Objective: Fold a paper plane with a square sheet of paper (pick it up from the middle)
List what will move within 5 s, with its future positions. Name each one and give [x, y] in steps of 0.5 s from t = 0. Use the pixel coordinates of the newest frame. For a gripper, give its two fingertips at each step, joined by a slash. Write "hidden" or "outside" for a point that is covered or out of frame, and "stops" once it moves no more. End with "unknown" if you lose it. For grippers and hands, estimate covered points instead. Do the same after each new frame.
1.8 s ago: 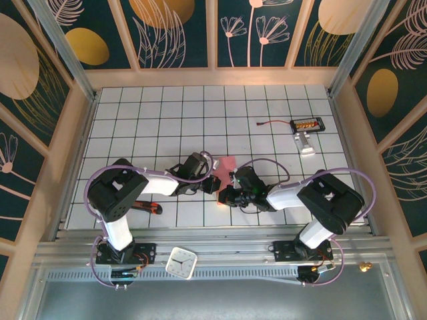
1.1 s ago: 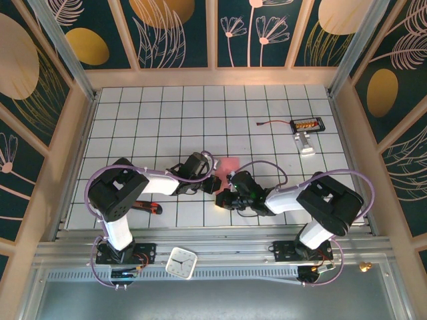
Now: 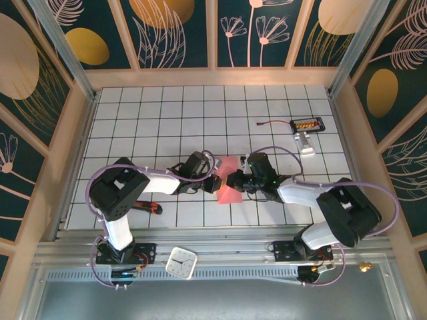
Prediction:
robot's right gripper: [226, 182]/[226, 182] [228, 186]/[228, 187] [233, 187]/[233, 187] [224, 192]/[224, 192] [221, 197]/[221, 197] [219, 198]/[219, 198] [215, 203]/[215, 203] [222, 190]/[222, 190] [228, 180]/[228, 180] [231, 182]/[232, 182] [232, 182]/[232, 182]

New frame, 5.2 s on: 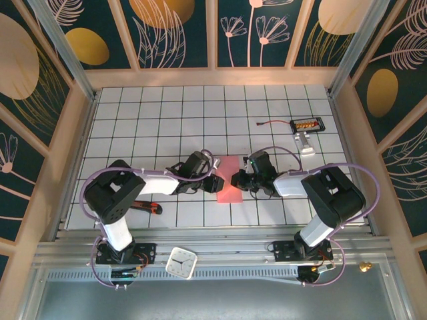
robot's left gripper: [216, 182]/[222, 184] [221, 184]/[221, 184] [228, 190]/[228, 190] [230, 189]/[230, 189] [229, 192]/[230, 192] [229, 193]/[229, 193] [225, 197]/[225, 197] [220, 203]/[220, 203] [219, 201]/[219, 201] [223, 197]/[223, 197] [222, 197]/[222, 198]

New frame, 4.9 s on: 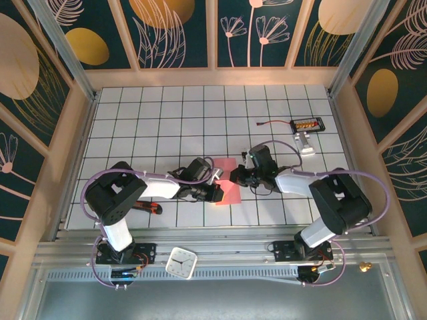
robot's left gripper: [222, 197]/[222, 198] [222, 198]/[222, 198] [221, 197]/[222, 198] [221, 198]/[222, 198] [221, 198]/[222, 198] [221, 194]/[226, 195] [220, 178]/[221, 178] [219, 183]/[219, 183] stops
robot's right gripper: [230, 179]/[230, 179] [225, 190]/[225, 191] [226, 189]/[226, 189] [229, 185]/[230, 185] [235, 179]/[236, 179] [245, 173]/[245, 173] [238, 194]/[244, 197] [237, 194]/[243, 197] [237, 194]/[242, 197] [232, 190]/[236, 192] [227, 182]/[232, 185]

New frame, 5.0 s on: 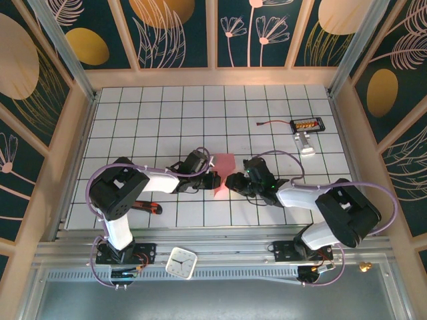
robot's right gripper: [227, 182]/[232, 185] [228, 183]/[233, 185] [232, 182]/[238, 185] [233, 192]/[240, 194] [228, 187]/[235, 190] [228, 178]/[234, 180] [232, 183]/[234, 184] [234, 183]/[234, 183] [234, 185]/[237, 187] [232, 189]/[235, 191] [236, 188]/[236, 188]

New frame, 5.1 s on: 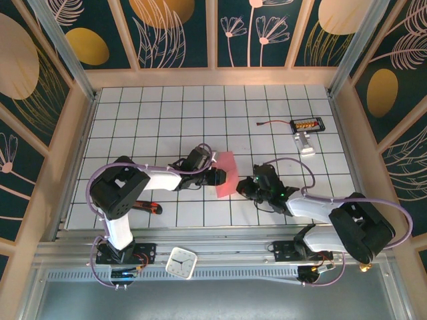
pink folded paper: [225, 174] [244, 145] [223, 175] [218, 176] stops
robot's left gripper: [219, 177]/[225, 177] [203, 144]/[215, 143] [193, 150]/[204, 147] [206, 158]/[210, 157] [214, 160]/[217, 159] [212, 167]/[214, 166] stops
robot's right gripper: [237, 187]/[238, 187] [243, 158]/[243, 158] [222, 190]/[222, 190] [218, 195]/[218, 195] [217, 195]/[217, 195] [217, 192]/[218, 192] [216, 187]/[217, 187] [215, 187]/[216, 187] [216, 187]/[216, 187] [218, 184]/[218, 184] [220, 182]/[220, 181]

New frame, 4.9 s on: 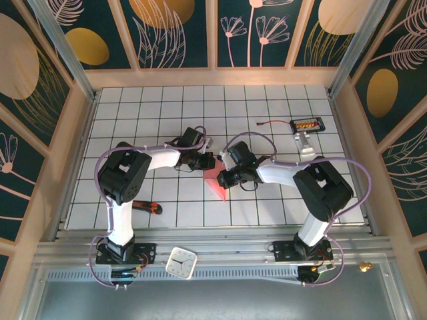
robot's left gripper: [213, 166]/[214, 166] [213, 166]/[214, 166] [213, 166]/[214, 166] [213, 166]/[214, 166] [213, 166]/[214, 166] [211, 163]/[218, 163] [203, 159]/[205, 158] [217, 176]/[217, 176] [217, 189]/[218, 189] [225, 194]/[225, 194] [228, 193]/[229, 193]

